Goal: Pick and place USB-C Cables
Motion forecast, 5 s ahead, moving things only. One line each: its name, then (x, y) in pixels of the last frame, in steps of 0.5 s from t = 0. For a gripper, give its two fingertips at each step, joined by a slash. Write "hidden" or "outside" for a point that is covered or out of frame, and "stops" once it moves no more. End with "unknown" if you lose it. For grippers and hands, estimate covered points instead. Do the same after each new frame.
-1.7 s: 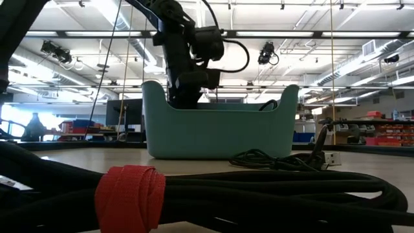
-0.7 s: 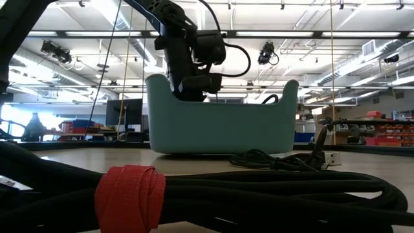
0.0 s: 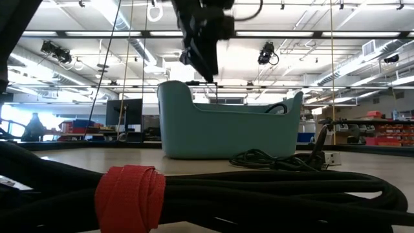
robot's left gripper: (212, 81)/(216, 74) (195, 46)/(196, 41) outside outside stops
robot's right gripper: outside outside outside outside (407, 50)/(413, 55) outside outside outside outside (264, 12)/(265, 14) (237, 24)/(237, 25)

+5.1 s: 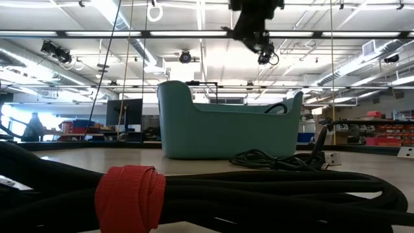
teal plastic bin: (229, 126) (229, 126) (229, 126) (229, 126) (228, 115) (228, 119) (228, 123) (228, 126) stops
small black cable bundle: (248, 41) (234, 80) hidden hidden hidden hidden hidden hidden hidden hidden hidden
robot's right gripper: (234, 35)/(235, 36) (227, 77)/(227, 78) (233, 117)/(232, 117) (232, 121)/(231, 121) (239, 133)/(238, 133) (234, 134)/(234, 134) (238, 130)/(235, 132) (216, 87)/(215, 89) (238, 18)/(239, 28) outside outside

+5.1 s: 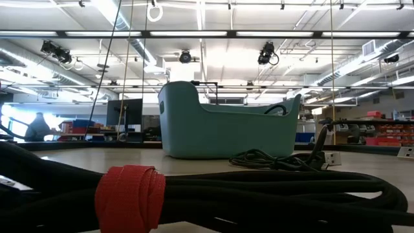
coiled black USB cable: (407, 153) (407, 152) (406, 151) (406, 150) (362, 104) (318, 59) (275, 25) (238, 37) (211, 61) hidden hidden
robot's right gripper: outside outside outside outside outside outside (269, 37)/(270, 39) (233, 50)/(233, 52) (207, 67)/(207, 68) (190, 96)/(191, 97) (207, 127)/(208, 127)

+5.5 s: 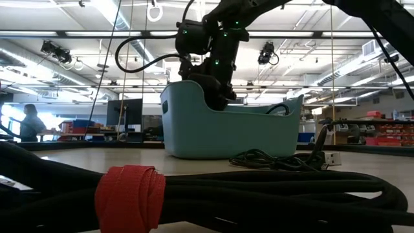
bundled black USB cable: (285, 159) (285, 159) (285, 159) (285, 159) (285, 159) (285, 159) (285, 159) (285, 159) (281, 159) (307, 84) (351, 150)
robot's left gripper: outside outside outside outside outside (222, 26)/(213, 13) (280, 87)/(269, 83) (282, 155)/(267, 164) (274, 170)/(270, 173) (300, 82)/(300, 82) outside
robot's right gripper: (209, 127)/(210, 127) (202, 124)/(207, 124) (186, 68)/(191, 72) (219, 22)/(223, 27) outside outside outside outside outside outside outside

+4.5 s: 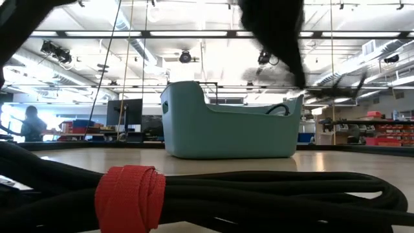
bundled black USB cable: (307, 84) (351, 150) (358, 154) (358, 154) (358, 154) (358, 154) (358, 154) (358, 154) (358, 154) (369, 127) (352, 21)
robot's left gripper: (300, 82)/(300, 82) outside outside (305, 6)/(305, 6) (319, 42)/(319, 42) (309, 53)/(305, 47) (304, 108)/(291, 104) (319, 105)/(312, 103) (322, 147)/(311, 154) (338, 136)/(338, 136) outside

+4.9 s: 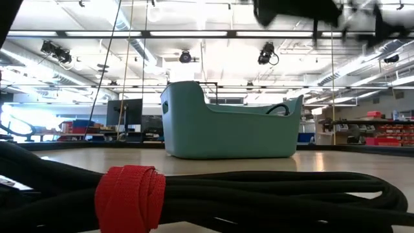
bundled black USB cable: (372, 23) (270, 16) (258, 35) (245, 54) (233, 74) (230, 107) (229, 116) (229, 119) stops
robot's left gripper: (336, 20)/(337, 19) (255, 7)/(256, 7) (226, 56)/(226, 56) (223, 59)/(224, 59) (219, 64)/(220, 63) (216, 102)/(216, 102) (217, 106)/(217, 106) (219, 106)/(220, 104) (212, 93)/(213, 88) (195, 2)/outside outside

